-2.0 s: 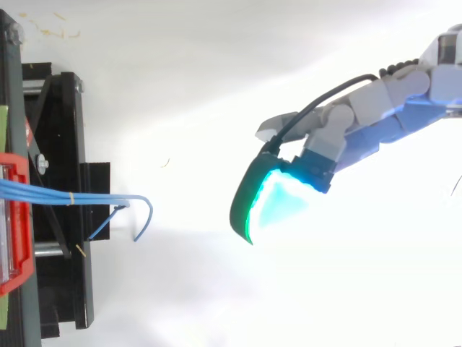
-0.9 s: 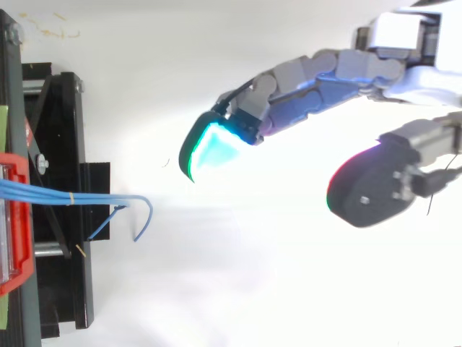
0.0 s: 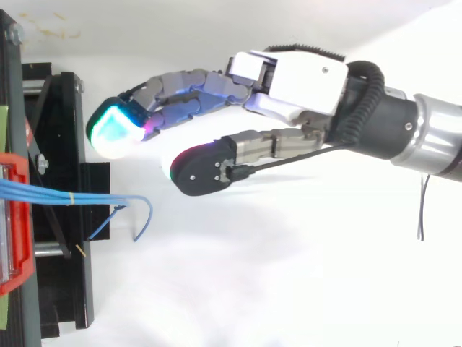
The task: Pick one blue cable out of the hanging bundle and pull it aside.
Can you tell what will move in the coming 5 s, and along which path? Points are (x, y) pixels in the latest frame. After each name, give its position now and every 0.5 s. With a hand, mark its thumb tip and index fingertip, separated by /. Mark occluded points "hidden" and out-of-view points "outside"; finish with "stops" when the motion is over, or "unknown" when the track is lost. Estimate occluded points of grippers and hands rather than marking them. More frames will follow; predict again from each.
blue cable: (92, 196) (92, 200) (91, 212) (91, 209) (91, 210) (87, 219) (90, 220) (88, 223) (88, 214) (90, 205) (93, 206)
blue cable: (76, 200) (76, 202) (77, 211) (77, 208) (76, 207) (76, 216) (78, 218) (77, 220) (78, 213) (80, 205) (85, 205)
blue cable: (66, 202) (66, 203) (68, 209) (68, 207) (68, 208) (68, 216) (71, 218) (71, 222) (72, 213) (75, 206) (80, 207)
robot hand: (168, 172)/(108, 148) (139, 230)/(79, 218) (130, 265)/(77, 249) (117, 251)/(78, 239) (101, 246)/(74, 236) (96, 251)/(75, 250) (108, 262)/(78, 251) (112, 271)/(71, 254) (96, 252)/(72, 247) (90, 242)/(80, 245) (87, 224)/(84, 248)

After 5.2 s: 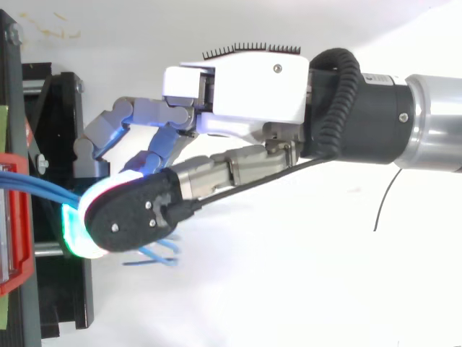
blue cable: (94, 206) (95, 205) (99, 199) (101, 190) (104, 177) (107, 163) (108, 151) (110, 143) (113, 143) (117, 146) (119, 146)
blue cable: (87, 205) (88, 205) (92, 199) (94, 191) (98, 180) (102, 168) (104, 156) (106, 153) (109, 154) (112, 156) (114, 156)
blue cable: (82, 208) (84, 207) (86, 202) (89, 194) (92, 181) (95, 169) (96, 156) (99, 161) (102, 170) (105, 174) (107, 175)
robot hand: (85, 217)/(85, 249) (98, 253)/(85, 247) (115, 262)/(89, 239) (105, 238)/(90, 232) (112, 230)/(99, 218) (114, 214)/(105, 204) (99, 179)/(105, 188) (110, 179)/(106, 181) (121, 185)/(110, 182) (128, 190)/(115, 185) (134, 193)/(120, 184)

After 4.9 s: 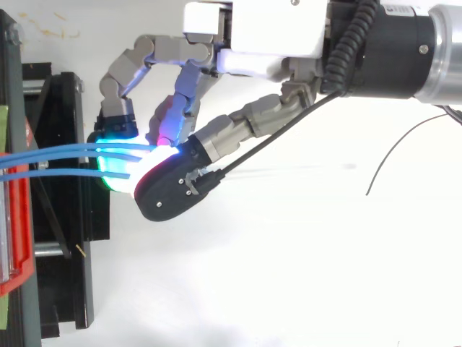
blue cable: (119, 145) (120, 146) (122, 147) (123, 148) (124, 147) (127, 144) (130, 142) (132, 141) (133, 137) (135, 122) (138, 103)
blue cable: (114, 155) (115, 157) (116, 159) (117, 160) (118, 158) (120, 158) (118, 160) (118, 162) (122, 160) (127, 150) (138, 135)
blue cable: (107, 174) (107, 178) (108, 181) (108, 184) (109, 184) (109, 184) (90, 187) (60, 190) stops
robot hand: (134, 193)/(120, 184) (131, 192)/(119, 184) (128, 190)/(118, 185) (129, 192)/(117, 186) (131, 186)/(116, 185) (124, 173)/(120, 182) (137, 185)/(127, 181) (137, 183)/(126, 182) (137, 177)/(126, 178) (147, 164)/(132, 161) (150, 134)/(143, 134)

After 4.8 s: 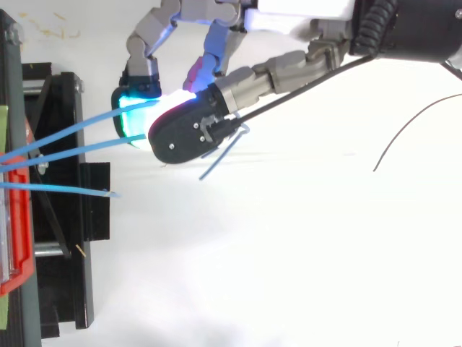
blue cable: (137, 106) (140, 99) (144, 91) (147, 90) (150, 85) (159, 77) (162, 72) (162, 87) (155, 106) (149, 125) (143, 145)
blue cable: (137, 137) (140, 131) (150, 119) (153, 126) (146, 123) (95, 155) (91, 147) stops
robot hand: (149, 136)/(141, 140) (153, 130)/(147, 126) (162, 116)/(159, 107) (168, 116)/(169, 103) (174, 114)/(178, 95) (193, 101)/(196, 81) (184, 106)/(185, 87) (172, 101)/(183, 95) (173, 123)/(182, 115) (173, 145)/(181, 134) (174, 166)/(180, 153)

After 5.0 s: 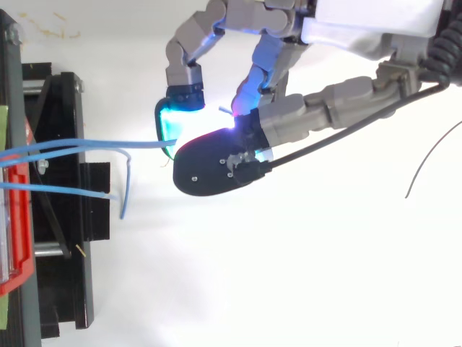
blue cable: (143, 145) (143, 149) (137, 154) (133, 160) (131, 164) stops
robot hand: (174, 166)/(180, 153) (180, 167)/(188, 164) (174, 169)/(179, 173) (174, 174)/(176, 178) (175, 178)/(175, 181) stops

